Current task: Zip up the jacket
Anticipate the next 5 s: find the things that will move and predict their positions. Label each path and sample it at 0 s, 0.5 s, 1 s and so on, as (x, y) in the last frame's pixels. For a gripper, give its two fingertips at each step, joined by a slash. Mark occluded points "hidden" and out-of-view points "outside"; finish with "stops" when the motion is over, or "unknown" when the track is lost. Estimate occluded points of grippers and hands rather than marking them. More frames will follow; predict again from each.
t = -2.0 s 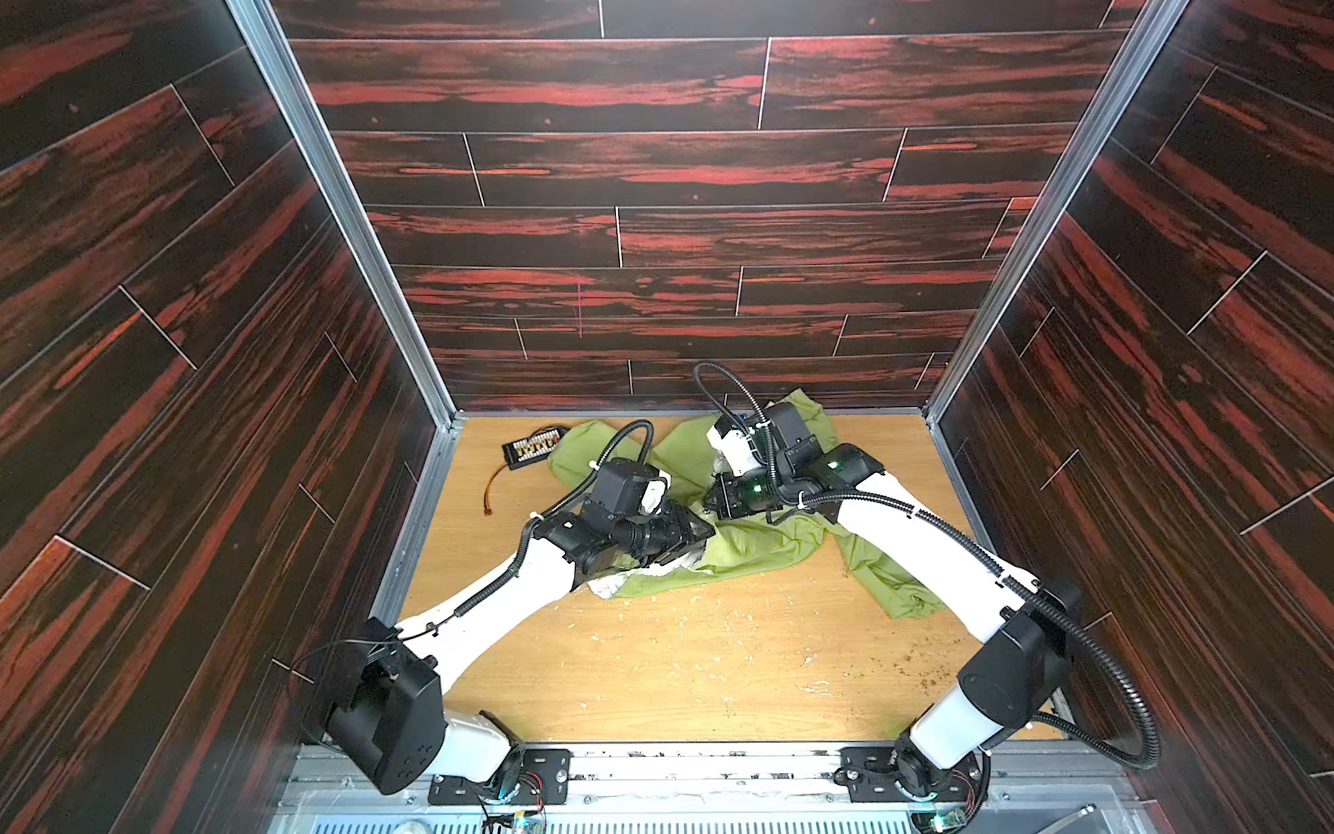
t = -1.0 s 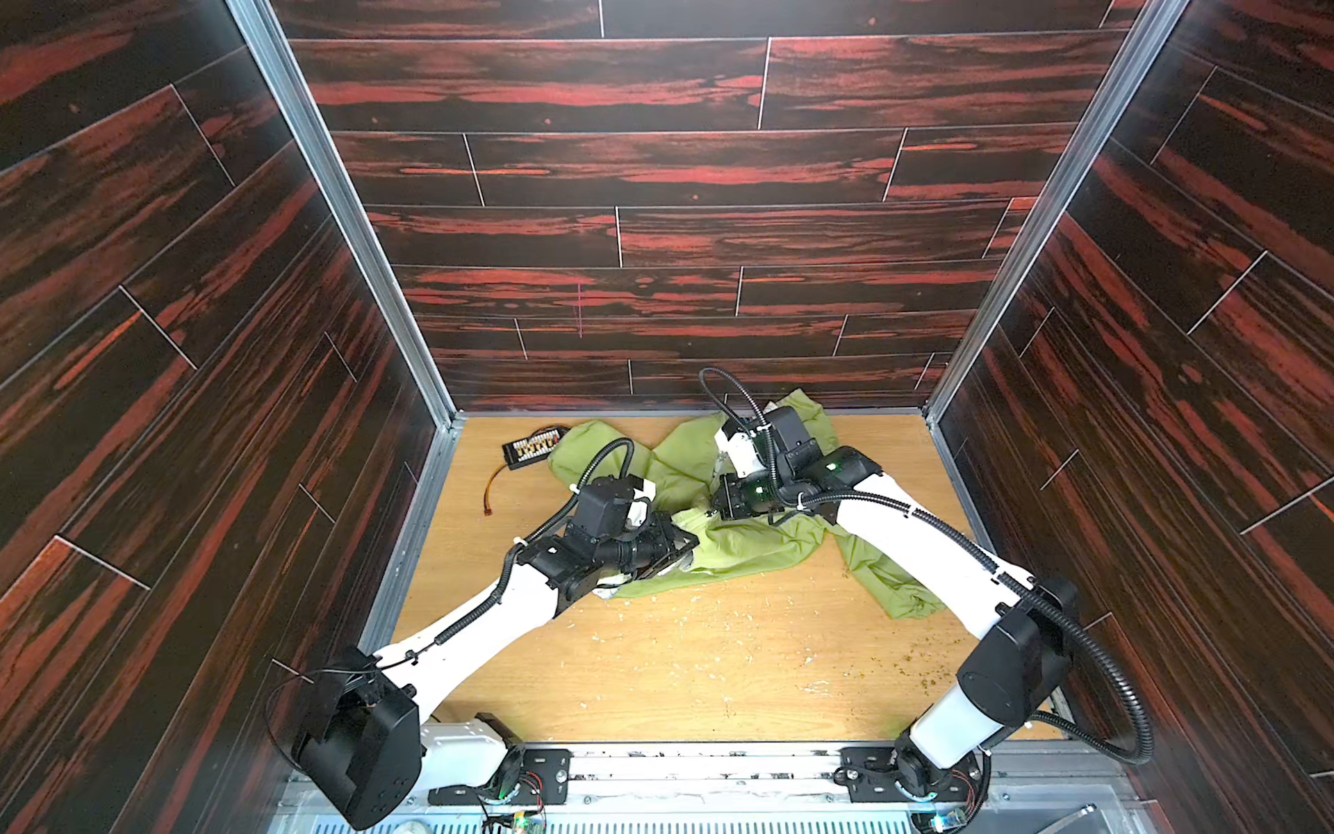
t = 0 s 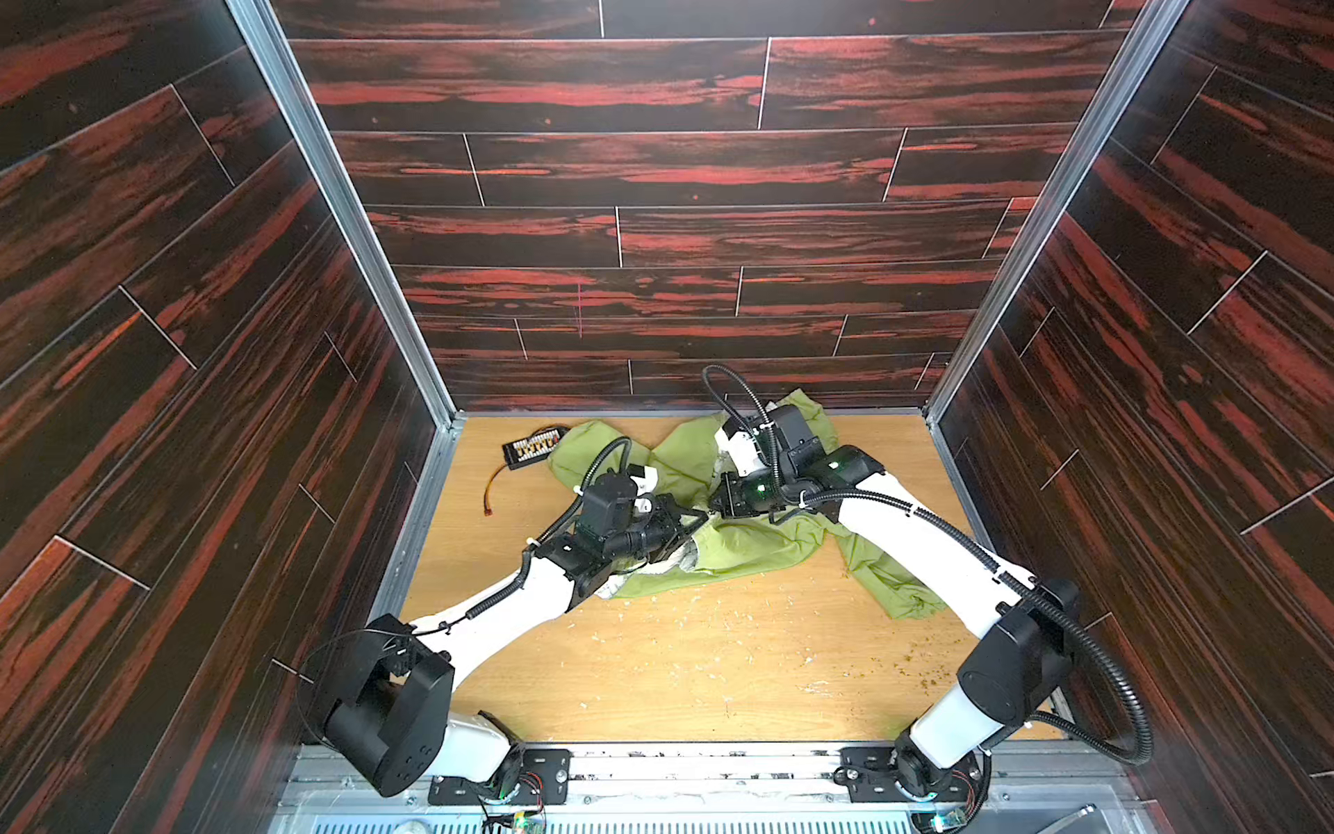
green jacket: (744, 507) (746, 507) (731, 511) (692, 510) (665, 508) (666, 510) (672, 513) (688, 521) (703, 540) stops
robot's left gripper: (705, 518)/(706, 518) (654, 559)/(654, 559) (611, 551)/(612, 550) (588, 494)/(589, 493) (588, 493)/(588, 492) (591, 508)/(591, 507) (591, 511)/(592, 510) (591, 503)/(591, 502) (591, 500)/(591, 499) (588, 522)/(589, 521) (592, 543)/(592, 542)
robot's right gripper: (710, 503)/(710, 503) (770, 464)/(793, 472) (824, 537)/(842, 547) (711, 529)/(720, 540) (727, 472)/(735, 489) (724, 426)/(737, 440) (715, 440)/(724, 453) (746, 457)/(746, 458) (796, 497)/(796, 498) (820, 466)/(830, 481) (744, 435)/(754, 448)

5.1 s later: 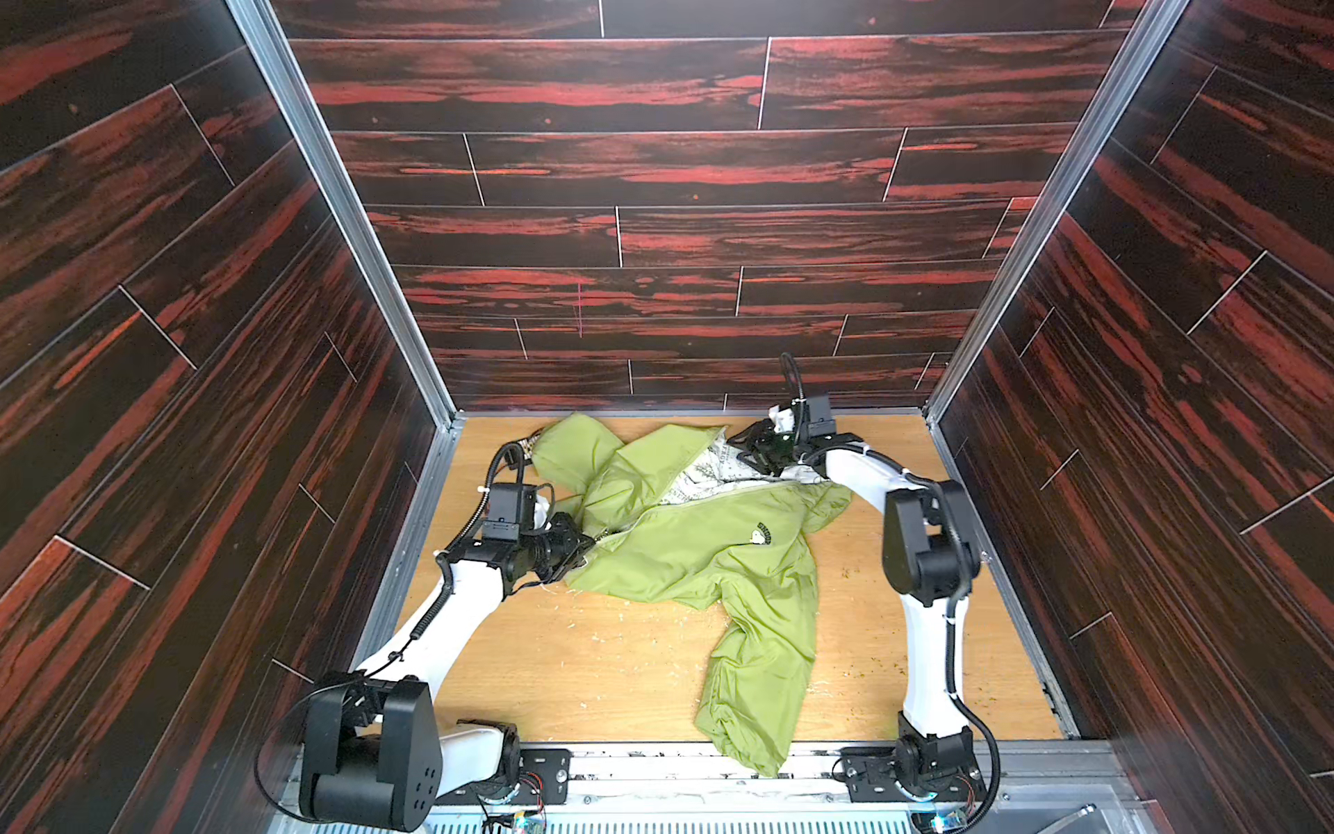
green jacket: (707, 546) (707, 546) (707, 546) (719, 546) (739, 546) (742, 546) (742, 546) (742, 546) (742, 546) (742, 546) (732, 534)
robot's left gripper: (592, 544)/(593, 543) (594, 554)/(595, 553) (596, 556)/(596, 555) (599, 544)/(599, 543) (611, 517)/(612, 517) stops
robot's right gripper: (730, 440)/(739, 454) (712, 419)/(717, 432) (712, 426)/(713, 428) (756, 418)/(756, 419) (816, 417)/(816, 418) (821, 458)/(836, 474) (767, 559)/(785, 571) (739, 647)/(763, 650) (716, 691)/(742, 682) (718, 714)/(731, 707) (684, 594)/(684, 594)

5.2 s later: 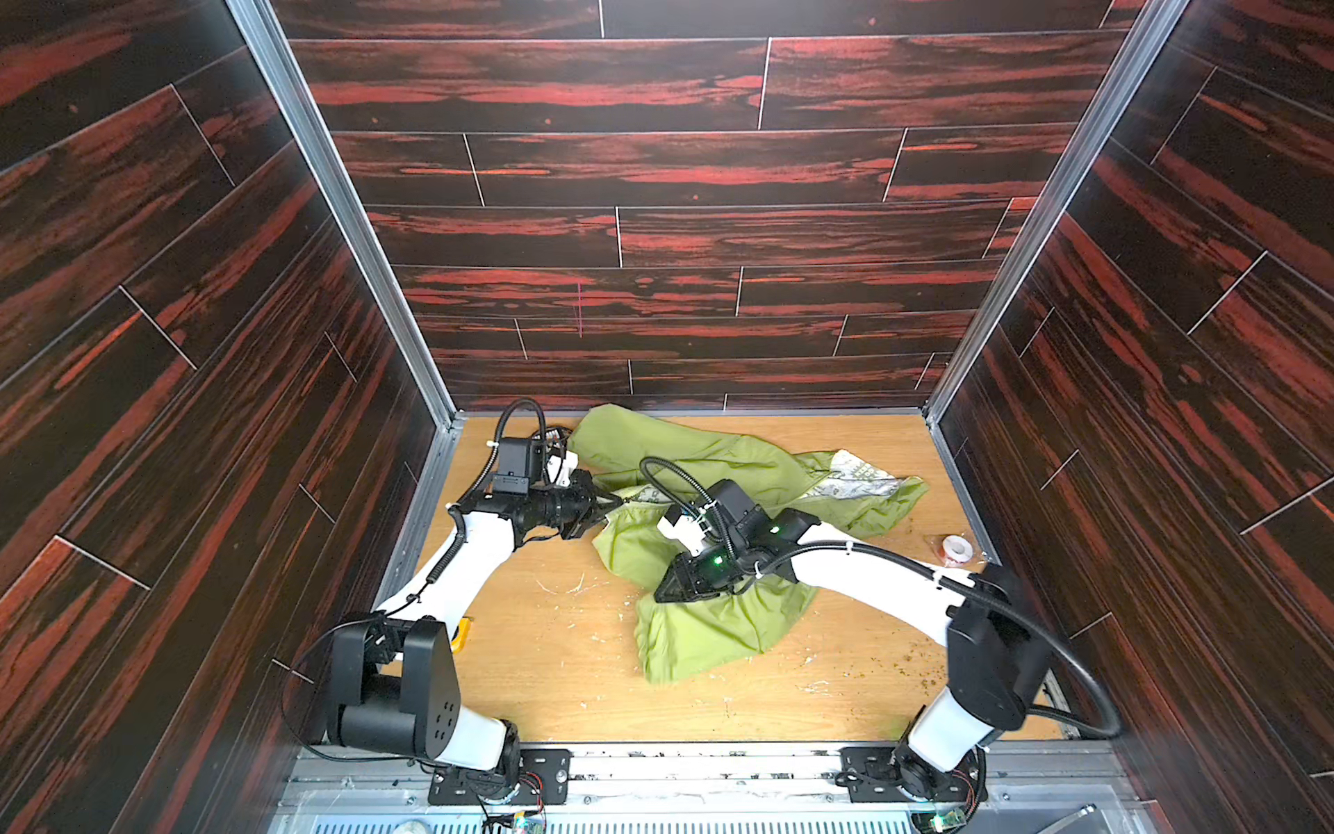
robot's left gripper: (620, 503)/(621, 502) (628, 499)/(629, 498) (635, 498)/(635, 497) (638, 497)/(638, 496) (640, 496)/(640, 495) (640, 494)/(641, 493) stops
robot's right gripper: (656, 598)/(666, 597) (685, 504)/(694, 512) (658, 472)/(664, 485) (651, 475)/(656, 488) (648, 478)/(651, 489) (650, 486)/(653, 493) (651, 488)/(653, 494) (655, 491)/(655, 491) (670, 486)/(670, 487) stops

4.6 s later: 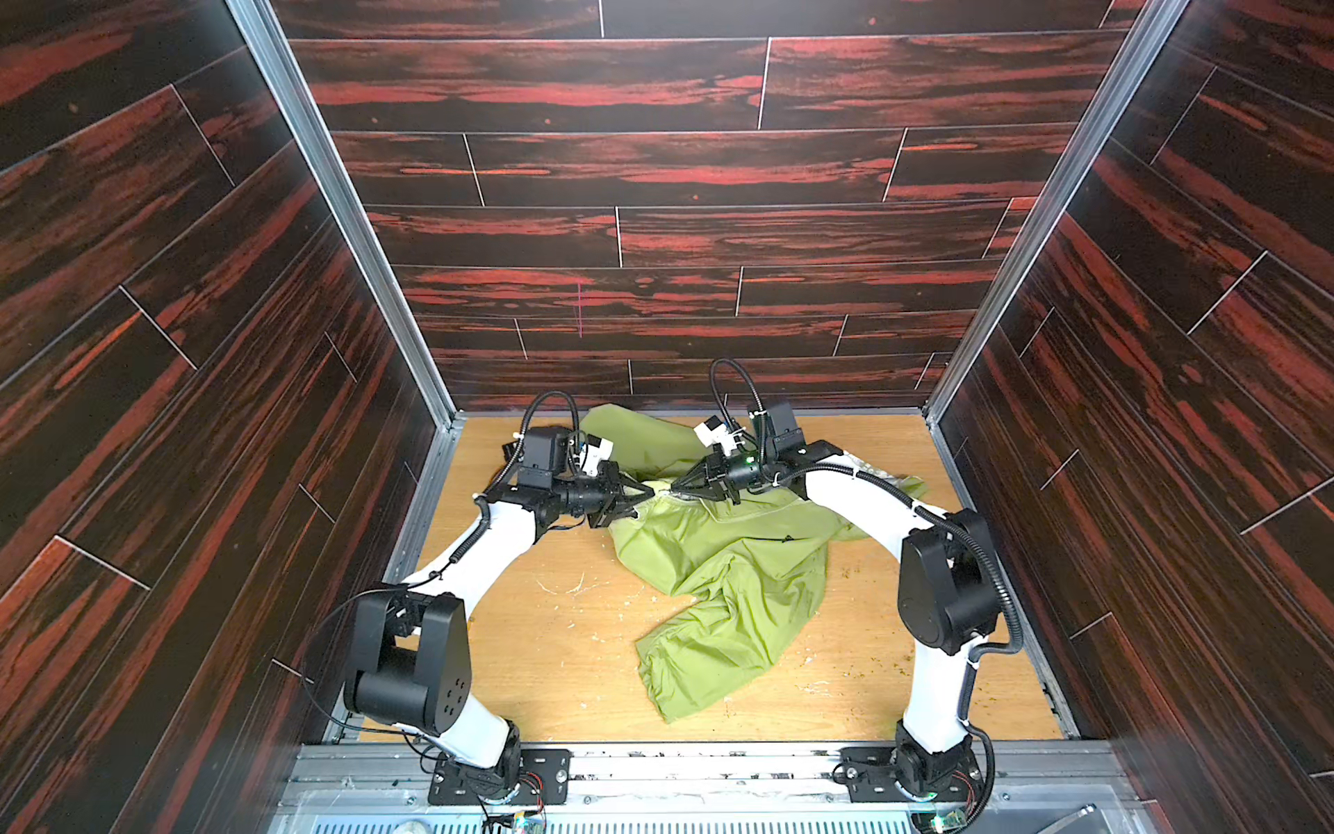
robot's right gripper: (676, 487)/(676, 487) (670, 475)/(671, 477) (670, 467)/(673, 477) (652, 471)/(658, 487) (640, 459)/(643, 477) (650, 479)/(653, 493) (649, 470)/(651, 486) (646, 474)/(647, 487) (655, 480)/(655, 486) (655, 474)/(657, 493) (649, 454)/(648, 474)

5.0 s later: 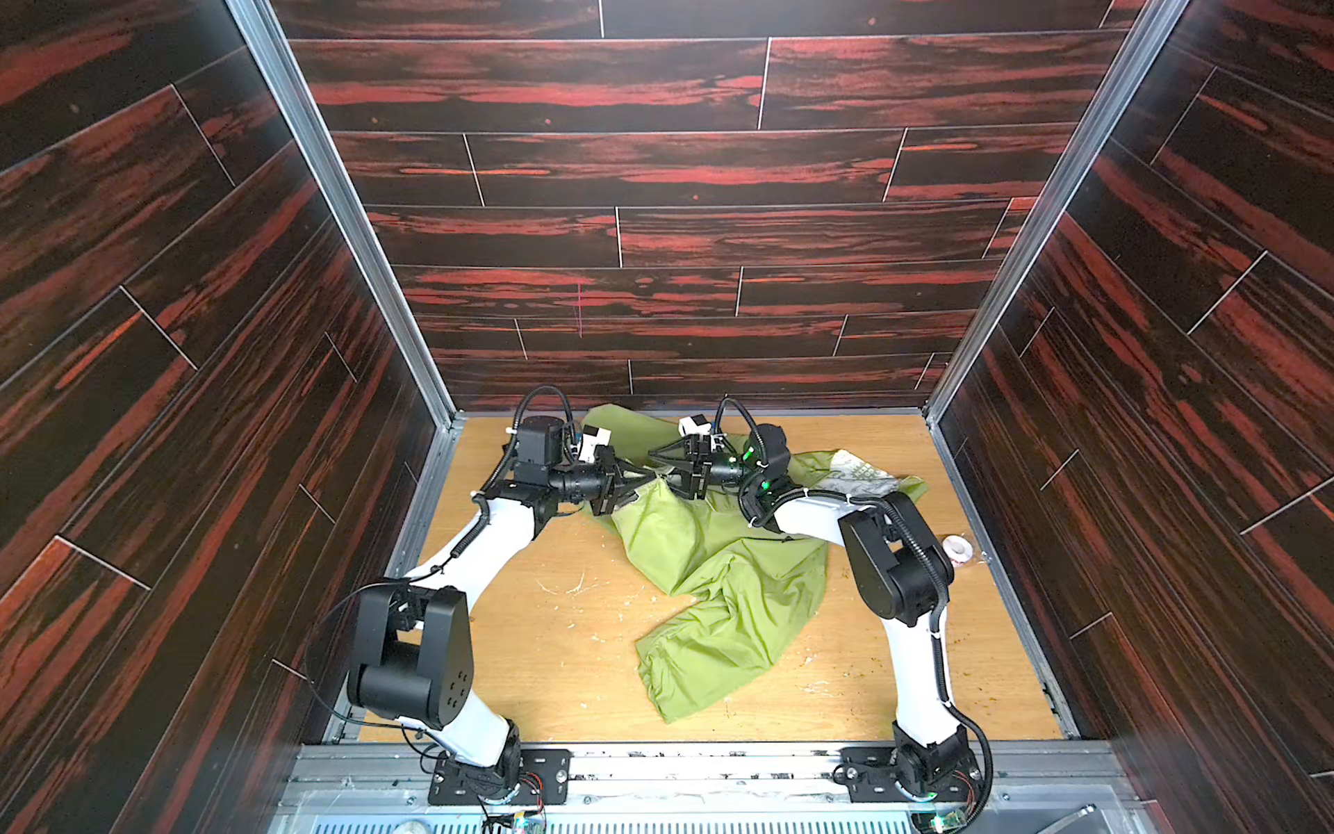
robot's left gripper: (654, 477)/(654, 476) (655, 476)/(655, 475) (655, 477)/(656, 476) (656, 477)/(656, 476) (655, 476)/(656, 475) (658, 477)/(659, 476) (660, 480)/(661, 479) (638, 467)/(638, 466) (627, 474)/(628, 473) (607, 468)/(608, 467) (597, 456)/(598, 455)
robot's right gripper: (649, 454)/(648, 474) (658, 470)/(656, 486) (660, 469)/(659, 478) (667, 467)/(666, 474) (670, 472)/(670, 474) (678, 476)/(678, 477) (687, 478)/(687, 479) (689, 472)/(689, 472) (705, 464)/(706, 465) (765, 458)/(765, 459) (807, 448)/(808, 448)

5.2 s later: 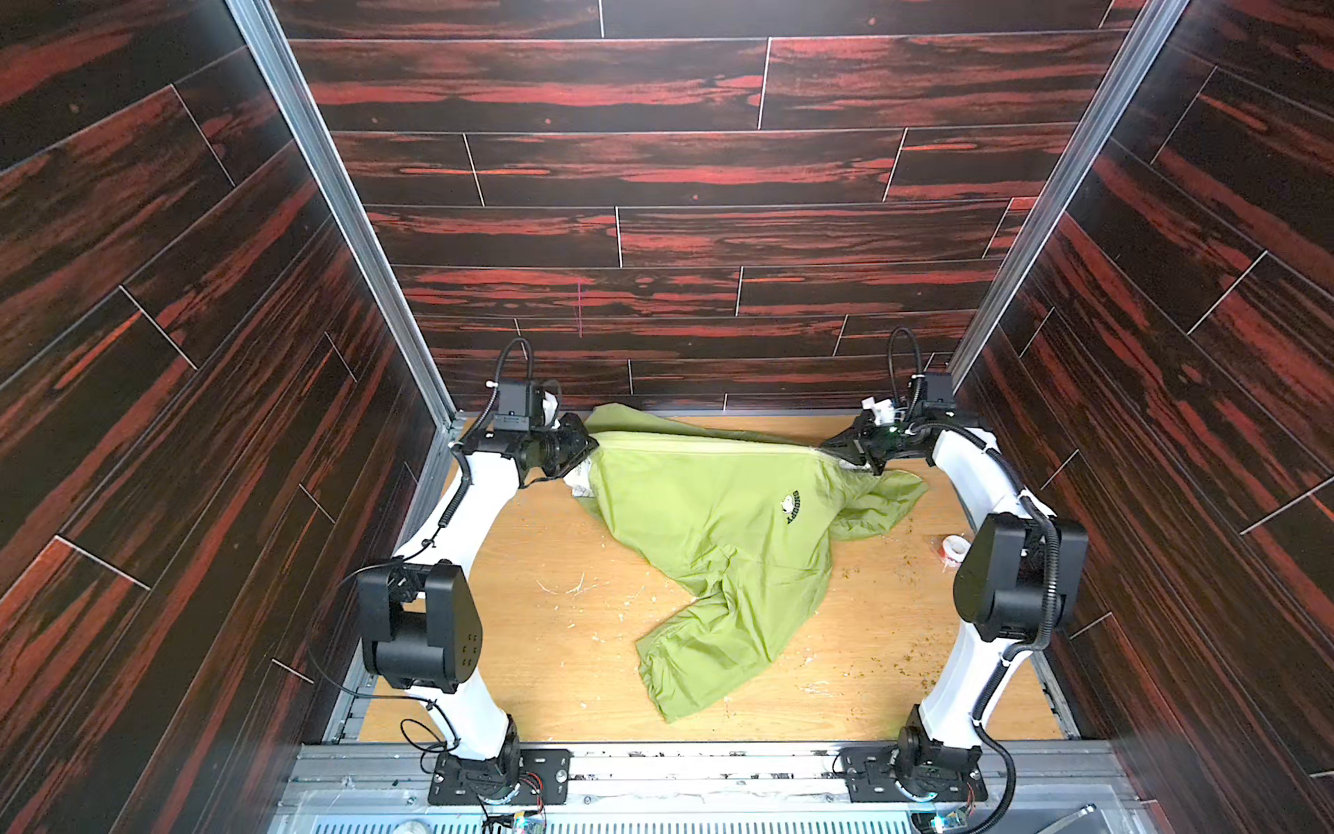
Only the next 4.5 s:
robot's left gripper: (594, 445)/(595, 444) (571, 413)/(572, 412) (555, 428)/(571, 416) (492, 466)/(532, 438) (457, 496)/(505, 473) (475, 507)/(520, 488) (446, 508)/(495, 484) (461, 547)/(510, 527) (472, 541)/(521, 524) (474, 539)/(523, 523)
robot's right gripper: (824, 445)/(824, 445) (874, 431)/(874, 432) (877, 435)/(887, 455) (917, 422)/(951, 456) (928, 449)/(971, 477) (880, 465)/(927, 479) (872, 485)/(919, 499) (874, 476)/(924, 490) (876, 519)/(927, 532) (864, 514)/(914, 520)

